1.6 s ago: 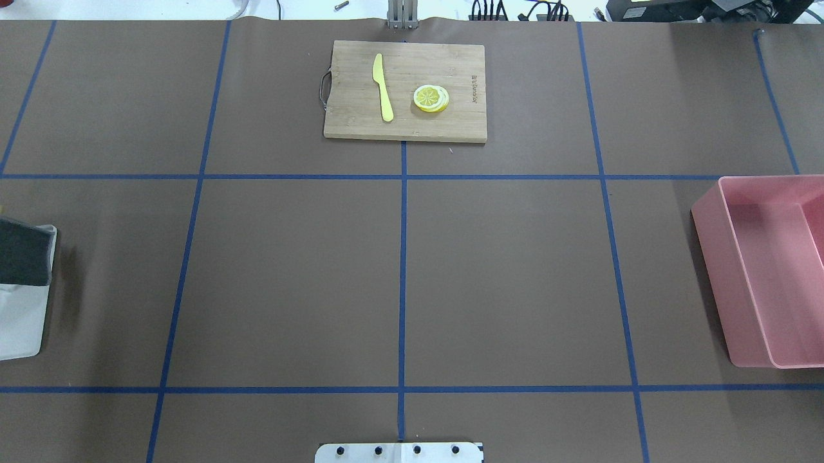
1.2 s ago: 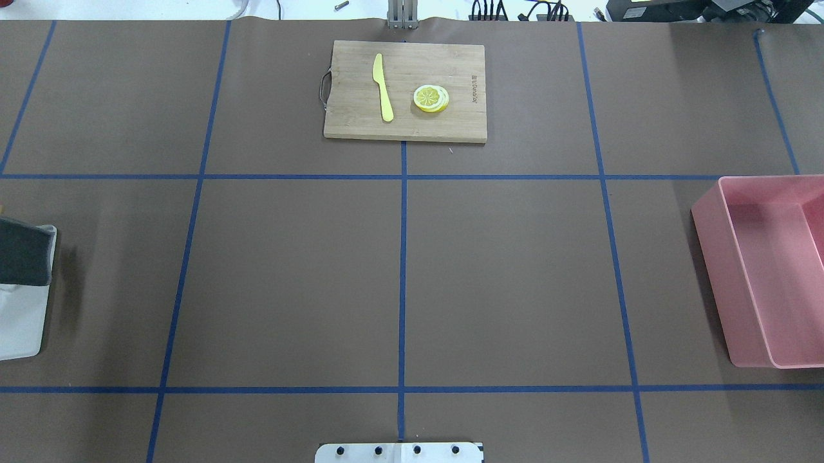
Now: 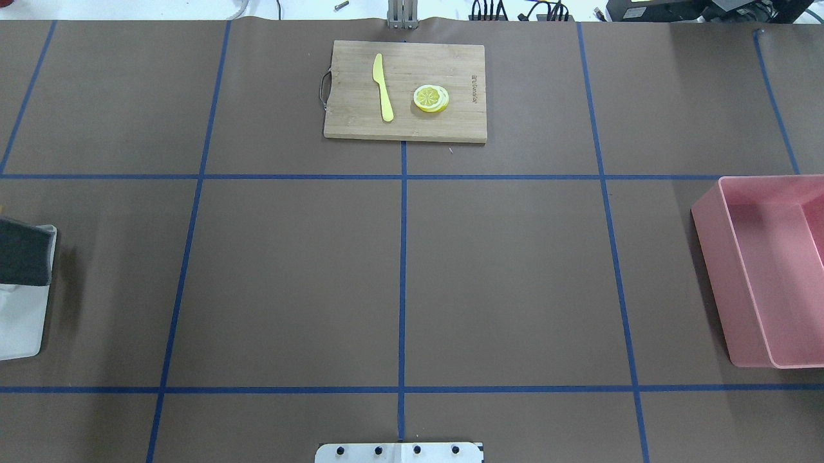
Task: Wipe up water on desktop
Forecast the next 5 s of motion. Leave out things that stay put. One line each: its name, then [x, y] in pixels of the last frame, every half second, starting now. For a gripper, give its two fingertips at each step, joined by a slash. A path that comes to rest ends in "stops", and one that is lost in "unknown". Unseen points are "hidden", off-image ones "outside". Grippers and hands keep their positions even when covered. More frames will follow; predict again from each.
dark grey cloth: [21, 252] [21, 252] [21, 252] [21, 252] [21, 252] [21, 252] [21, 252] [20, 252] [17, 256] [22, 231] [147, 181]
robot's left gripper: outside outside outside outside outside outside outside outside outside outside [127, 160]/[129, 158]
robot's right gripper: outside outside outside outside outside outside outside outside outside outside [729, 170]/[777, 168]

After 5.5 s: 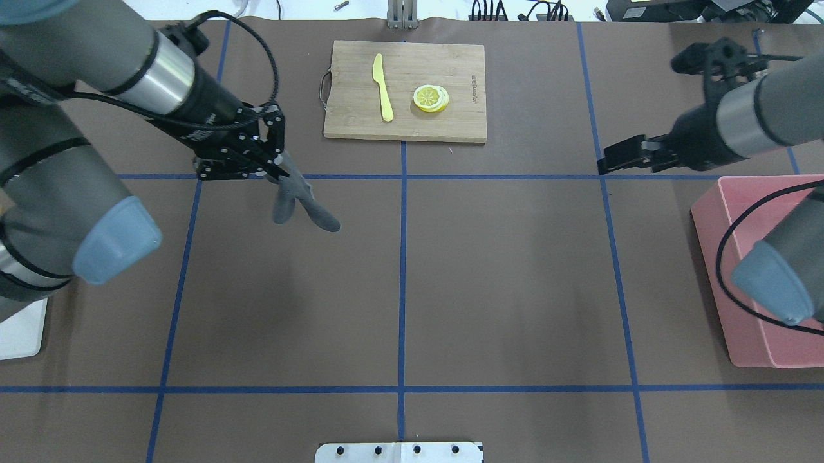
dark grey cloth: [299, 198] [394, 225] [414, 233] [434, 235] [436, 240] [439, 242] [438, 242] [439, 241] [441, 275] [491, 300] [493, 311]
robot's left gripper: [298, 180]/[299, 179] [390, 201]/[391, 200] [418, 212]/[420, 211] [430, 212]/[431, 211] [437, 219]/[439, 218] [441, 222]/[442, 220] [442, 221]/[443, 219] [418, 209]/[439, 189] [311, 178]/[354, 131] [230, 153]/[273, 108] [102, 141]/[151, 113]
robot's right gripper: [578, 175]/[627, 171] [451, 221]/[499, 206] [428, 244]/[470, 223] [420, 263]/[457, 242] [421, 263]/[458, 242] [422, 258]/[455, 241] [440, 250]/[443, 249] [438, 253]/[441, 252] [438, 275]/[441, 275] [508, 293]/[510, 294] [595, 281]/[597, 281]

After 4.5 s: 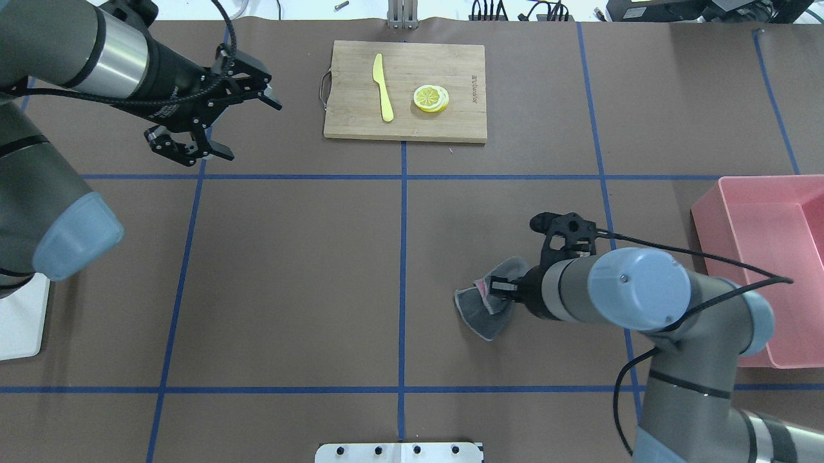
dark grey cloth: [491, 300] [493, 310] [496, 320] [539, 305] [582, 289] [517, 303] [449, 318] [505, 308] [540, 302] [487, 313] [443, 318]
robot's left gripper: [237, 155]/[281, 109] [115, 142]/[163, 113] outside/[44, 128] outside outside stops
robot's right gripper: [498, 295]/[500, 295] [594, 281]/[597, 281] [505, 297]/[508, 297] [456, 301]/[459, 302] [592, 278]/[595, 278] [583, 282]/[585, 282] [453, 295]/[456, 295] [473, 290]/[475, 291] [590, 279]/[593, 280] [539, 287]/[542, 288] [434, 294]/[436, 295]

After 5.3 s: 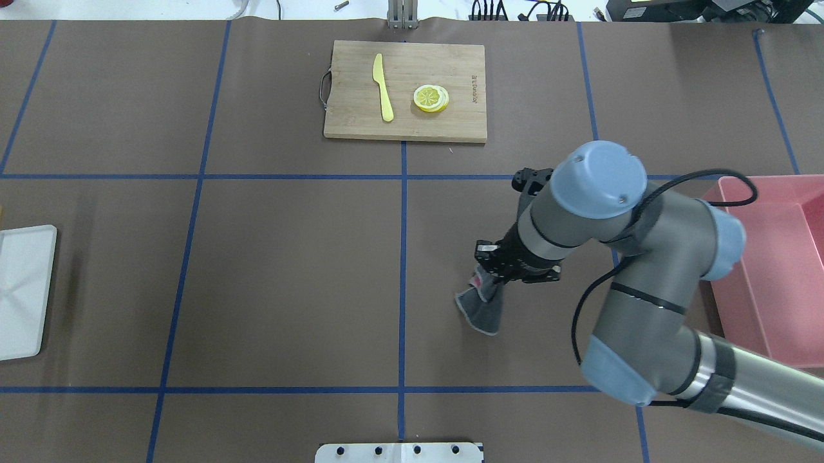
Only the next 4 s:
dark grey cloth: [482, 302] [626, 261] [749, 252] [809, 252] [797, 258] stops
robot's right gripper: [493, 281]/[495, 281] [643, 243]/[645, 244] outside outside outside outside outside stops

